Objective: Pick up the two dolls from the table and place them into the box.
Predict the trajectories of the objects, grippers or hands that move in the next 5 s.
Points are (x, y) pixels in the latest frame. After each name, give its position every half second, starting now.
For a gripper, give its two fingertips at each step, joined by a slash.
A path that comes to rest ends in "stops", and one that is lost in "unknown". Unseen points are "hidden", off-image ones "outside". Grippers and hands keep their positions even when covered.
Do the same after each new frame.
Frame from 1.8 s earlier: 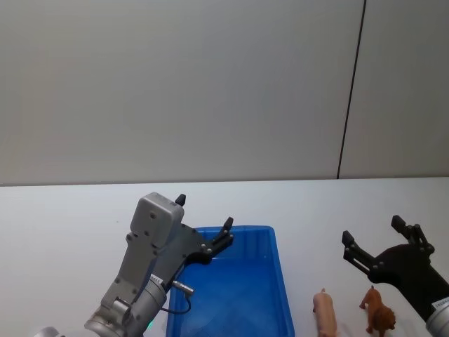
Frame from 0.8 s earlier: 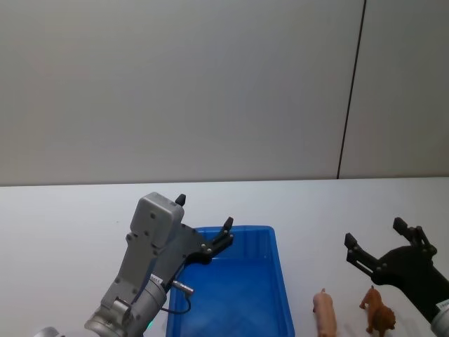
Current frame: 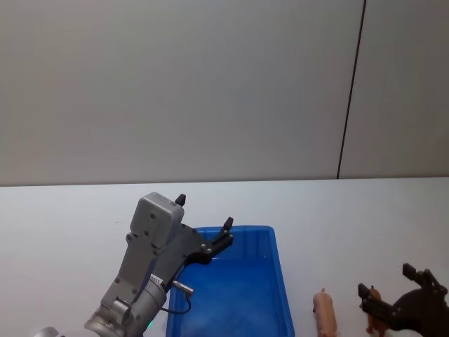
brown toy lion: (379, 312) (379, 312) (379, 312) (375, 294) (365, 269) (324, 230) (270, 239) (249, 302) stops
robot's right gripper: (361, 290)/(403, 270) (364, 315)/(405, 295) (362, 323)/(397, 308) (365, 312)/(382, 304) (357, 276)/(375, 268) (314, 234)/(331, 224) (256, 233)/(274, 221) (234, 242)/(267, 220) (257, 245)/(293, 221) (285, 263)/(322, 240) (304, 294)/(342, 271)

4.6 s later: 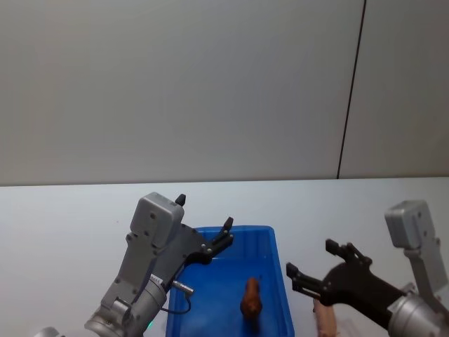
pink toy pig: (326, 316) (326, 315) (326, 315) (330, 315) (328, 303) (332, 265) (276, 271) (221, 278) (199, 282) stops
robot's left gripper: (182, 196)/(227, 218) (182, 196)/(227, 218) (182, 196)/(227, 218) (182, 196)/(227, 218) (182, 196)/(227, 218) (182, 196)/(227, 218) (182, 196)/(227, 218) (182, 196)/(227, 218) (182, 196)/(227, 218) (182, 196)/(227, 218) (159, 211)/(205, 234)
robot's right gripper: (289, 269)/(327, 246) (307, 300)/(346, 278) (316, 321)/(354, 302) (312, 325)/(341, 311) (322, 312)/(335, 307) (324, 272)/(338, 266) (291, 235)/(305, 228) (251, 238)/(272, 228) (254, 242)/(289, 226) (295, 254)/(330, 236) (311, 261)/(346, 242)

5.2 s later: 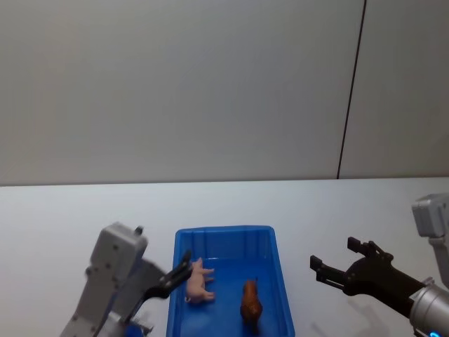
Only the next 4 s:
blue toy: (128, 336) (128, 336) (128, 336) (128, 336) (128, 333) (128, 310) (151, 269) (188, 286) (225, 302)
robot's left gripper: (138, 229)/(185, 251) (100, 277)/(148, 295) (94, 303)/(142, 320) (101, 319)/(146, 334) (112, 325)/(144, 336) (117, 299)/(138, 307) (148, 245)/(165, 255) (204, 213)/(231, 232) (220, 195)/(258, 225)

